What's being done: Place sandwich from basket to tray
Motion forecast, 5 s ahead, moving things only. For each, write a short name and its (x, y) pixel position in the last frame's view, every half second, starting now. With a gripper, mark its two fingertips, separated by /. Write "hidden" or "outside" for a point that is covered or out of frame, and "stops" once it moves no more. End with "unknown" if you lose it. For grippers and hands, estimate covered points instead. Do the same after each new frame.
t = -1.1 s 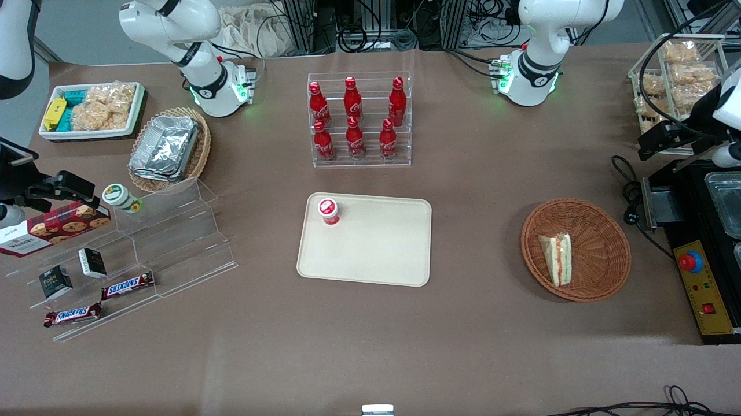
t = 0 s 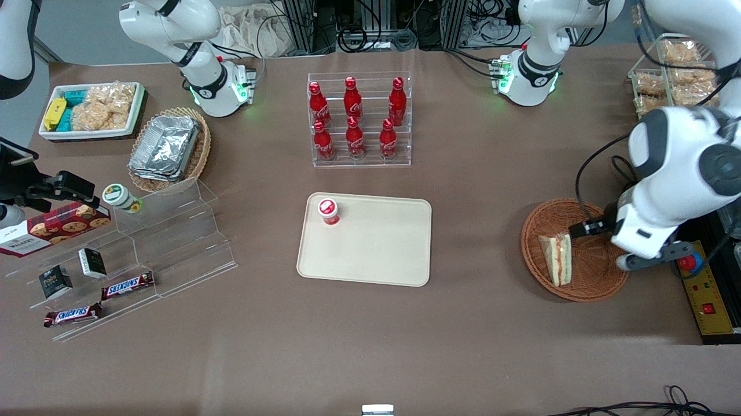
wrapped triangular sandwich: (557, 258) (557, 258) (558, 259) (567, 254) (587, 222) (533, 182) hidden hidden hidden hidden (398, 244)
gripper: (577, 240)/(613, 230) (555, 258)/(588, 248) (547, 258)/(570, 251) (572, 254)/(578, 252) (589, 217)/(597, 215) (535, 167)/(543, 165) (445, 192)/(452, 191) (403, 236)/(408, 235) (396, 238)/(401, 236) (389, 245)/(408, 237) (394, 249)/(426, 232)

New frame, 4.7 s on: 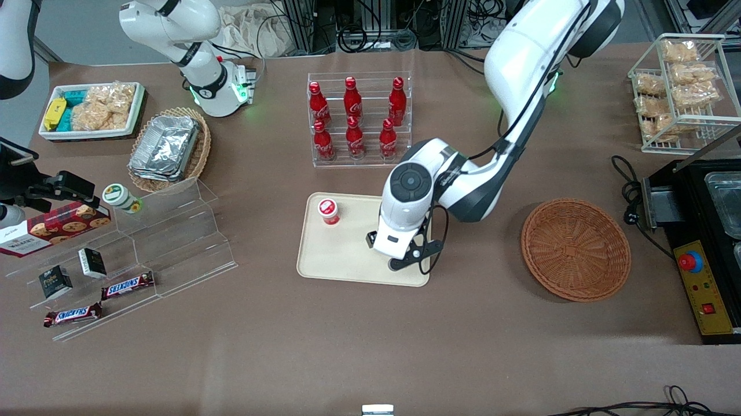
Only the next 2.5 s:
gripper: (382, 250)/(411, 237) (428, 243)/(461, 221) (510, 236)/(545, 213) (589, 213)/(631, 200) (638, 180)/(680, 173) (643, 163)/(684, 155)

